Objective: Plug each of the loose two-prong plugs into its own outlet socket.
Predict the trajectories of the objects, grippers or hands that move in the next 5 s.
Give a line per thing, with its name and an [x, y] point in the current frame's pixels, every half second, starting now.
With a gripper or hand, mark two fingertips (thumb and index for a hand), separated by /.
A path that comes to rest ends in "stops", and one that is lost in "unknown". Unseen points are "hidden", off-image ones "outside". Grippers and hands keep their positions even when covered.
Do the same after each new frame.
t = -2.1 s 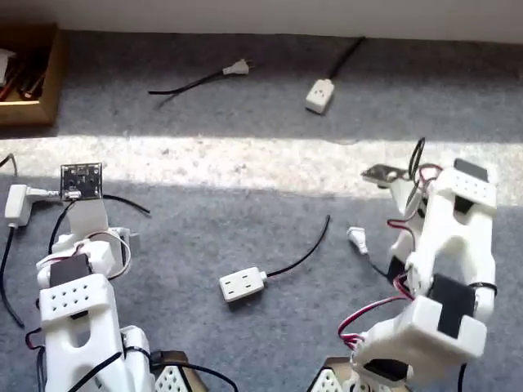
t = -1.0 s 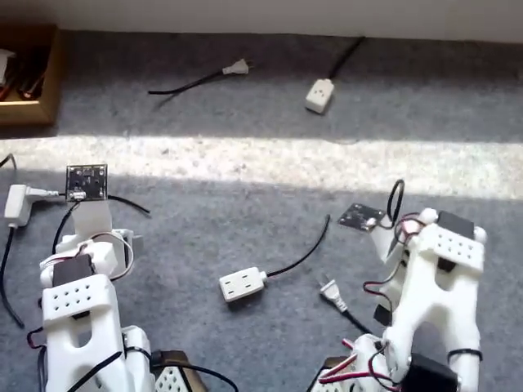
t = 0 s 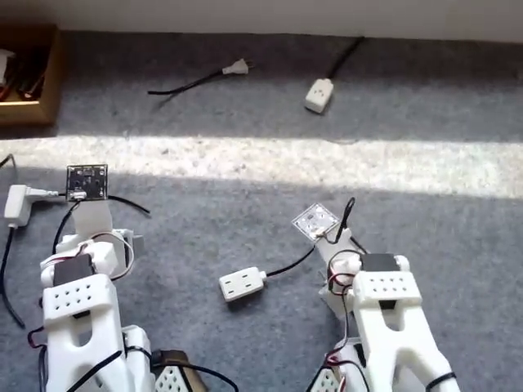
left gripper: [105, 247]/[141, 243] [105, 247]/[141, 243] [105, 247]/[141, 243] [105, 247]/[141, 243] [105, 247]/[141, 243] [95, 226]/[153, 223] [87, 211]/[173, 218] [102, 211]/[199, 230] [108, 213]/[205, 233] [103, 217]/[196, 230] [136, 227]/[224, 254]
right gripper: [328, 309]/[360, 278] [323, 315]/[351, 283] [325, 315]/[347, 287] [324, 317]/[341, 298] [325, 313]/[340, 296] [293, 244]/[309, 229] [229, 217]/[245, 202] [205, 235]/[220, 219] [214, 244]/[229, 229] [226, 254]/[240, 239] [226, 258]/[241, 243]

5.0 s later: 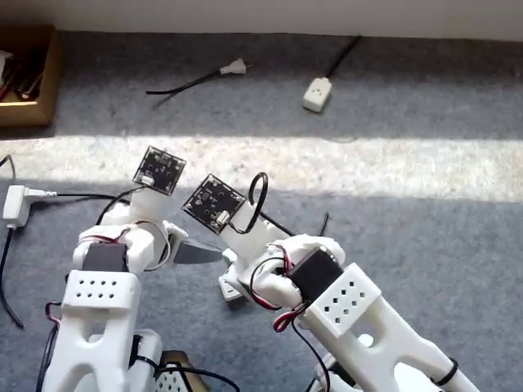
white two-prong plug with black cord: hidden hidden hidden [253, 272] [253, 277] [255, 278] [260, 280] [267, 282] [278, 289] stops
white outlet socket with black cord: [247, 282] [247, 282] [247, 282] [247, 282] [247, 282] [247, 282] [252, 281] [259, 280] [265, 284] stops
left gripper: [136, 227]/[224, 254] [115, 226]/[201, 238] [105, 237]/[190, 233] [105, 237]/[190, 233] [105, 237]/[190, 233] [105, 237]/[190, 233] [106, 237]/[191, 233] [113, 237]/[197, 237] [132, 238]/[216, 252] [186, 249]/[240, 326] [209, 253]/[246, 321]
right gripper: [226, 258]/[241, 243] [249, 265]/[264, 249] [244, 271]/[258, 256] [241, 273]/[257, 259] [242, 278]/[257, 264] [242, 281]/[258, 266] [246, 285]/[264, 269] [254, 270]/[276, 252] [270, 181]/[302, 163] [413, 206]/[454, 206] [396, 277]/[450, 275]

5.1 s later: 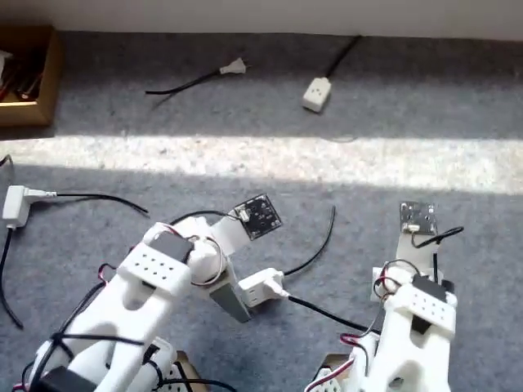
white two-prong plug with black cord: [279, 291] [276, 288] [252, 249] hidden hidden hidden hidden hidden hidden hidden hidden
white outlet socket with black cord: [265, 284] [262, 270] [239, 222] hidden hidden hidden hidden hidden hidden hidden hidden
left gripper: [214, 254]/[247, 320] [240, 256]/[254, 295] [220, 219]/[231, 243] outside outside outside [8, 178]/[49, 178] [101, 158]/[154, 168] [203, 110]/[246, 128] [168, 109]/[215, 124] [100, 121]/[155, 129]
right gripper: [392, 291]/[449, 289] [392, 294]/[449, 294] [392, 295]/[449, 295] [392, 295]/[448, 295] [391, 296]/[448, 296] [391, 296]/[448, 296] [391, 296]/[448, 296] [378, 207]/[445, 208] [380, 226]/[448, 233] [374, 201]/[434, 204] [365, 155]/[414, 154]

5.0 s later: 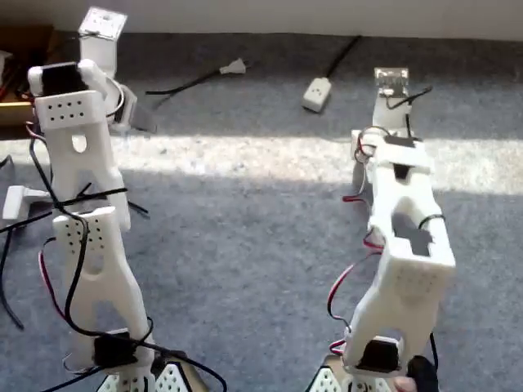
left gripper: [100, 121]/[155, 129] [100, 128]/[156, 139] [101, 127]/[156, 137] [101, 126]/[156, 136] [100, 127]/[156, 137] [101, 128]/[156, 138] [106, 131]/[160, 142] stops
right gripper: [365, 155]/[414, 154] [347, 105]/[395, 105] [322, 91]/[373, 88] [315, 101]/[361, 106] [311, 93]/[352, 112] [309, 86]/[342, 112] [308, 86]/[336, 110] [305, 87]/[334, 110] [302, 88]/[333, 110] [322, 97]/[353, 119] [348, 113]/[379, 132]
human hand: [384, 390]/[398, 381] [319, 386]/[373, 348] [270, 384]/[312, 341] [259, 386]/[313, 335] [251, 386]/[326, 330] [253, 381]/[329, 327] [257, 390]/[312, 331] [256, 390]/[311, 328] [255, 390]/[310, 325] outside outside

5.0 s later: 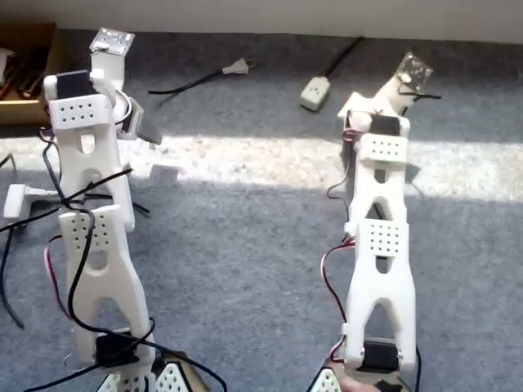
left gripper: [107, 131]/[161, 142] [109, 110]/[170, 116] [110, 88]/[179, 89] [89, 108]/[162, 115] [103, 189]/[166, 199] [123, 261]/[175, 273] [123, 266]/[174, 277] [125, 278]/[178, 291] stops
right gripper: [348, 113]/[379, 132] [373, 102]/[413, 116] [397, 92]/[447, 100] [420, 142]/[476, 149] [400, 206]/[455, 212] [374, 258]/[427, 262] [373, 265]/[423, 268] [369, 280]/[415, 280] stops

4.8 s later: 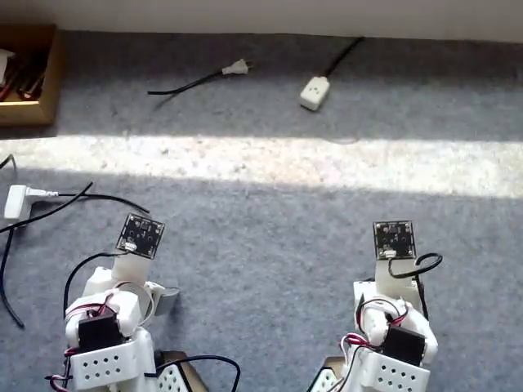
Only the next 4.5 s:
white outlet socket with black cord: [318, 89] [304, 110] [284, 173] [287, 219] stops
white two-prong plug with black cord: [226, 71] [226, 71] [224, 78] [227, 118] [240, 185] stops
right gripper: [369, 280]/[415, 280] [369, 280]/[415, 280] [369, 280]/[415, 280] [369, 280]/[415, 280] [369, 280]/[415, 280] [369, 280]/[415, 280] [369, 280]/[415, 280] [369, 280]/[415, 280] [371, 281]/[416, 282] [379, 286]/[422, 289]
human hand: outside [389, 142]/[362, 120] [267, 130]/[248, 115] [227, 92]/[221, 80] outside outside outside outside outside outside

